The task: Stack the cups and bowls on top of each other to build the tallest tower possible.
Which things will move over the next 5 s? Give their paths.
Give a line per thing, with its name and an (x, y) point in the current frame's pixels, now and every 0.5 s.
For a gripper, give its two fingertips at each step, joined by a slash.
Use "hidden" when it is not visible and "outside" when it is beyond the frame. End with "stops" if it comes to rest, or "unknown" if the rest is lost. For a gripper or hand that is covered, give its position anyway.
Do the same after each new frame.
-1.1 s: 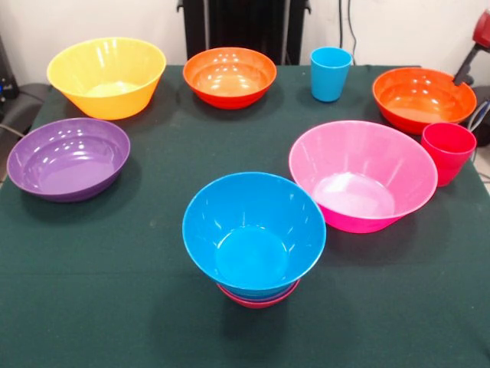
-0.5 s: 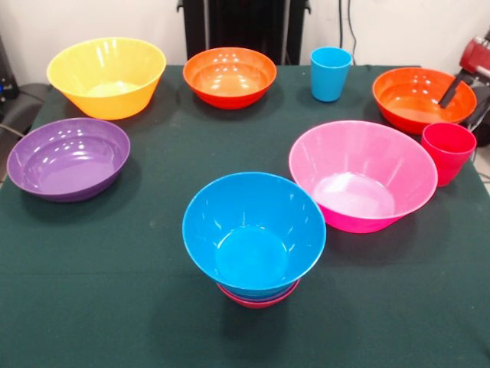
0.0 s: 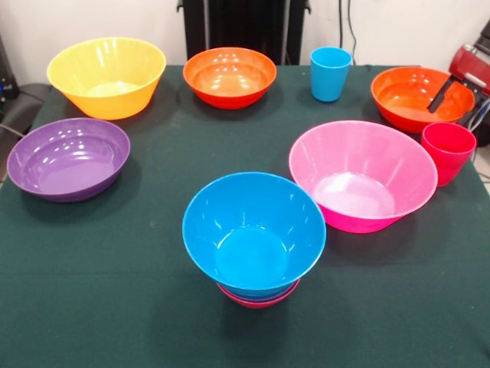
orange bowl: (423, 100) (422, 100) (422, 100) (422, 100) (422, 100) (431, 103) (433, 103) (431, 103) (424, 97) (423, 74) (422, 36)
gripper: (457, 127)/(436, 113) (457, 127)/(436, 114) (460, 128)/(439, 115) (464, 130)/(443, 117) (478, 127)/(456, 115) (485, 119)/(476, 114) (483, 113)/(483, 113) (479, 112)/(479, 112) (471, 106)/(471, 106) (454, 79)/(454, 79) (452, 46)/(452, 46)

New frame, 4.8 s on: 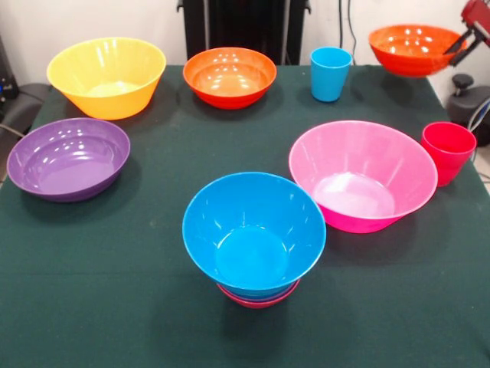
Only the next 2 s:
orange bowl: (417, 51) (430, 14) (437, 7) (417, 21) (351, 8)
gripper: (451, 61)/(451, 61) (459, 31)/(459, 31) (467, 24)/(467, 24) (448, 40)/(448, 40) (371, 21)/(371, 21)

